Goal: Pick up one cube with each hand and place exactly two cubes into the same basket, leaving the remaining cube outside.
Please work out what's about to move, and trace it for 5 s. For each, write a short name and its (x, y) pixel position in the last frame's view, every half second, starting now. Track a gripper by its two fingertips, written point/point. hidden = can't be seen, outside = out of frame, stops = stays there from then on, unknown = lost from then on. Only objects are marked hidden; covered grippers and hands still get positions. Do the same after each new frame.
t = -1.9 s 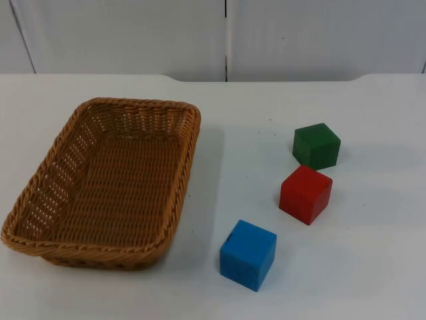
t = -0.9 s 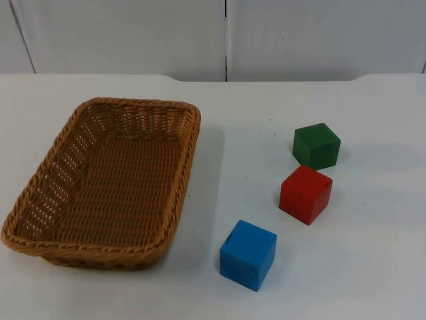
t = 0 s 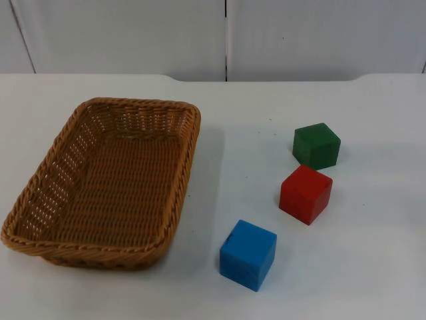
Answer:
blue cube: (248, 255) (248, 255) (248, 255) (248, 255) (248, 255) (248, 255) (248, 255) (248, 255) (248, 255) (250, 251) (248, 244)
robot's left gripper: outside outside outside outside outside/(65, 45) (110, 103)/(177, 119) (203, 163)/(266, 202) (253, 206)/(318, 253) (250, 235)/(311, 277) (256, 233)/(314, 275) (244, 229)/(299, 274)
robot's right gripper: outside outside outside outside (406, 31)/outside (336, 76)/(387, 63) (321, 114)/(368, 101) (310, 112)/(357, 100) (301, 128)/(346, 117) (296, 123)/(340, 113) (296, 123)/(340, 112)

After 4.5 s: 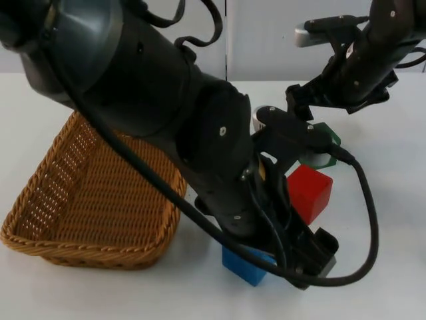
blue cube: (250, 251) (248, 244) (247, 241) (247, 241) (250, 245) (250, 218) (243, 164) (220, 156) (186, 181) (89, 183) (87, 186)
green cube: (317, 146) (317, 146) (317, 146) (317, 146) (324, 148) (343, 86) (360, 18) (337, 8) (289, 22) (187, 48) (154, 95)
robot's left gripper: (256, 233)/(314, 275) (244, 229)/(299, 274) (238, 222)/(292, 266) (229, 227)/(284, 263) (238, 231)/(290, 260) (239, 238)/(271, 255) (233, 123)/(269, 142) (230, 123)/(266, 142) (180, 161)/(213, 182) (77, 168)/(112, 179) (70, 175)/(104, 184)
robot's right gripper: (296, 123)/(340, 113) (296, 123)/(340, 112) (296, 123)/(340, 112) (294, 134)/(338, 124) (298, 150)/(327, 143) (310, 110)/(335, 105) outside outside (254, 16)/(281, 5) (159, 42)/(184, 30) (120, 91)/(146, 80)

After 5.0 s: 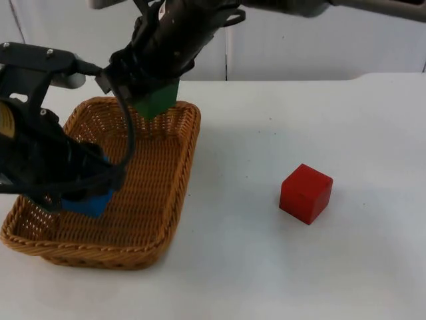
blue cube: (87, 186) (94, 198) (102, 210) (105, 215) stops
green cube: (154, 95) (155, 116) (157, 136) (155, 149) (153, 153) stops
robot's left gripper: (70, 175)/(104, 184) (83, 191)/(116, 199) (88, 205)/(120, 214) (86, 205)/(123, 214) (71, 164)/(133, 178) (2, 54)/(81, 66) outside/(34, 64) outside outside outside outside
robot's right gripper: (120, 91)/(146, 80) (121, 111)/(146, 99) (127, 138)/(150, 126) (126, 143)/(153, 128) (126, 95)/(155, 80) outside outside outside (116, 17)/(156, 7) (162, 45)/(201, 32) (223, 72)/(261, 55)

